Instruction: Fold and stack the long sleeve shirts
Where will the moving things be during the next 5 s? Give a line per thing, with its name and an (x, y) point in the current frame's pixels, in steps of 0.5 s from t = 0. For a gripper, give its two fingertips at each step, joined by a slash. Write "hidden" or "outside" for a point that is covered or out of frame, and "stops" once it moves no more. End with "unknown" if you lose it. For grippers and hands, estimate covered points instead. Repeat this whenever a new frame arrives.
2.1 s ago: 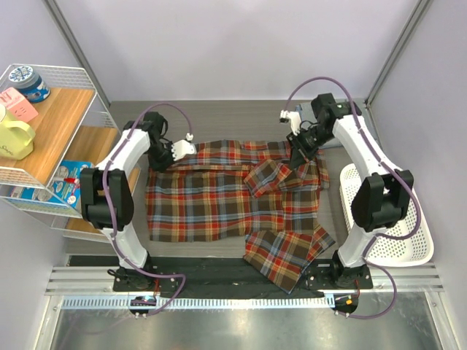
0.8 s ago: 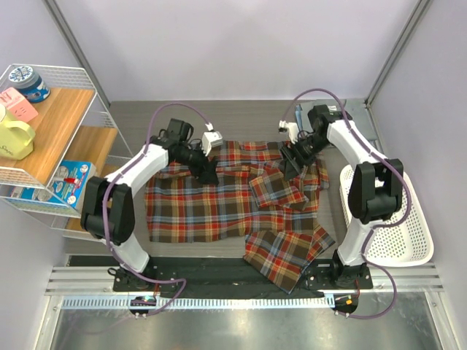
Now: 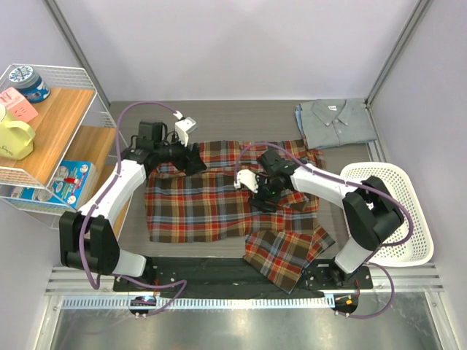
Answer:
robot's left gripper: (195, 156)/(207, 167) (194, 157)/(205, 168) (200, 153)/(208, 171) (233, 159)/(236, 183) (248, 179)/(248, 182) (247, 197)/(247, 198) (260, 185)/(260, 185) (215, 147)/(215, 147) (194, 164)/(195, 164) (176, 152)/(185, 156) (183, 177)/(191, 182)
robot's right gripper: (264, 210)/(266, 194) (265, 200)/(265, 200) (261, 173)/(261, 173) (255, 179)/(255, 179) (255, 180)/(255, 179) (264, 162)/(270, 149) (275, 158)/(284, 151) (281, 159)/(291, 153) (284, 164)/(294, 158) (287, 162)/(297, 156) (278, 175)/(287, 168)

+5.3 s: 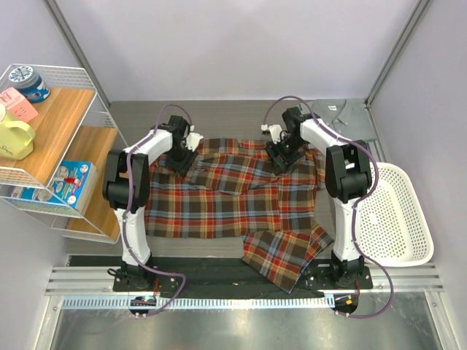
red plaid long sleeve shirt: (240, 200) (241, 199) (241, 199) (241, 199) (241, 199) (240, 195) (240, 192) (239, 191) stops
robot's left gripper: (177, 172)/(184, 177) (180, 173)/(189, 185) (172, 214)/(177, 228) (170, 213)/(178, 227) (165, 208)/(174, 221) (164, 223)/(168, 234) (161, 231)/(161, 241) (159, 234)/(159, 235) (159, 232)/(159, 233) (156, 229)/(155, 238) (157, 231)/(157, 232)
robot's right gripper: (277, 174)/(286, 168) (287, 182)/(296, 171) (299, 260)/(292, 243) (281, 282)/(272, 267) (269, 279)/(268, 277) (265, 259)/(265, 259) (274, 240)/(274, 240) (280, 232)/(280, 232) (284, 229)/(284, 229) stops

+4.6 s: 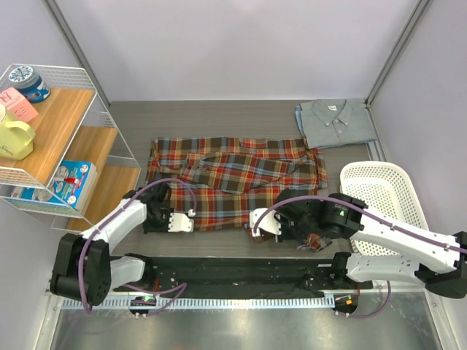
red plaid long sleeve shirt: (239, 188) (238, 188) (239, 179) (236, 174) stops
robot's left gripper: (156, 229)/(156, 230) (156, 231)/(156, 231) (162, 196)/(162, 197) (163, 179)/(163, 179) (163, 173)/(163, 174) (164, 167)/(168, 174) (182, 167)/(187, 174) (181, 168)/(187, 175) (181, 168)/(186, 175) (175, 169)/(178, 172) (172, 166)/(177, 171)
robot's right gripper: (285, 229)/(285, 228) (288, 226)/(288, 225) (299, 182)/(299, 181) (290, 149)/(290, 149) (281, 145)/(281, 145) (295, 143)/(298, 128) (295, 146)/(302, 139) (285, 142)/(293, 138) (285, 145)/(288, 144) (277, 139)/(278, 139) (273, 136)/(278, 134)

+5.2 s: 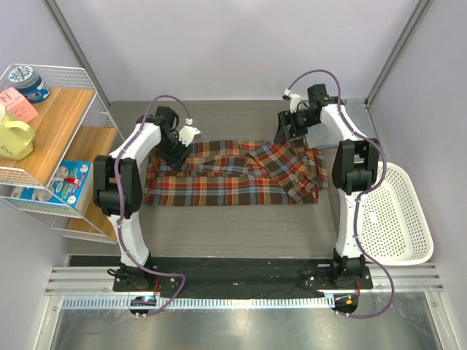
robot's left gripper: (174, 165)/(180, 171) (194, 165)/(200, 173) (195, 165)/(201, 173) (195, 165)/(200, 173) (203, 159)/(209, 168) (203, 159)/(210, 169) (203, 160)/(209, 169) (210, 147)/(224, 162) (248, 129)/(263, 143) (257, 129)/(263, 134) (249, 109)/(249, 110)
robot's right gripper: (275, 142)/(286, 138) (306, 164)/(317, 161) (305, 176)/(317, 173) (305, 172)/(306, 171) (296, 160)/(303, 160) (309, 175)/(319, 173) (311, 181)/(314, 181) (289, 159)/(289, 160) (276, 120)/(276, 121) (270, 123)/(270, 124) (283, 117)/(281, 126)

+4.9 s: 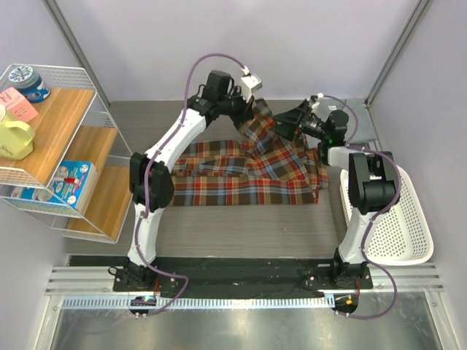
red plaid long sleeve shirt: (239, 168) (237, 169) (236, 171) (236, 172) (236, 173) (236, 173) (236, 173) (235, 195) (235, 203) (223, 202) (207, 188)
robot's left gripper: (254, 117)/(254, 117) (245, 100)/(246, 101) (244, 136)/(244, 136) (217, 167)/(216, 167) (202, 167)/(202, 169) (185, 150)/(185, 163) (182, 171)/(184, 182) (186, 209)/(184, 220) (189, 169)/(196, 188) (177, 148)/(196, 164) (167, 159)/(187, 174)
robot's right gripper: (274, 118)/(271, 127) (284, 145)/(286, 149) (283, 171)/(287, 174) (289, 186)/(291, 187) (292, 188)/(294, 189) (295, 178)/(298, 179) (296, 178)/(300, 179) (301, 178)/(305, 178) (298, 191)/(302, 190) (279, 176)/(282, 174) (253, 140)/(256, 137)

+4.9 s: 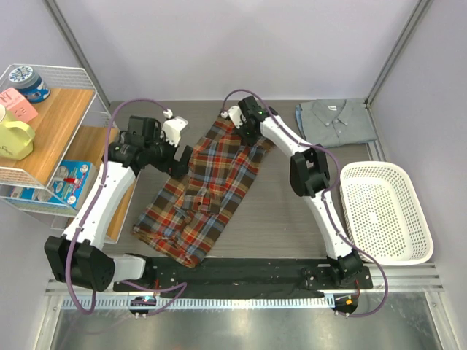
red plaid long sleeve shirt: (207, 189) (212, 182) (226, 177) (244, 174) (247, 174) (247, 174) (247, 174) (247, 174) (247, 174) (246, 178) (244, 182)
robot's left gripper: (167, 157)/(188, 170) (180, 187)/(189, 204) (198, 203)/(202, 218) (227, 194)/(234, 208) (213, 179)/(222, 189) (208, 185)/(216, 202) (206, 224)/(199, 248) (213, 222)/(204, 246) (209, 220)/(201, 245) (214, 226)/(211, 235) (210, 246)/(210, 247)
robot's right gripper: (251, 145)/(254, 142) (270, 118)/(282, 108) (268, 104)/(288, 96) (276, 145)/(291, 141) (268, 171)/(277, 166) (273, 178)/(284, 165) (283, 247)/(279, 221) (280, 246)/(273, 226) (278, 240)/(275, 231) (275, 233)/(275, 231) (276, 242)/(276, 242)

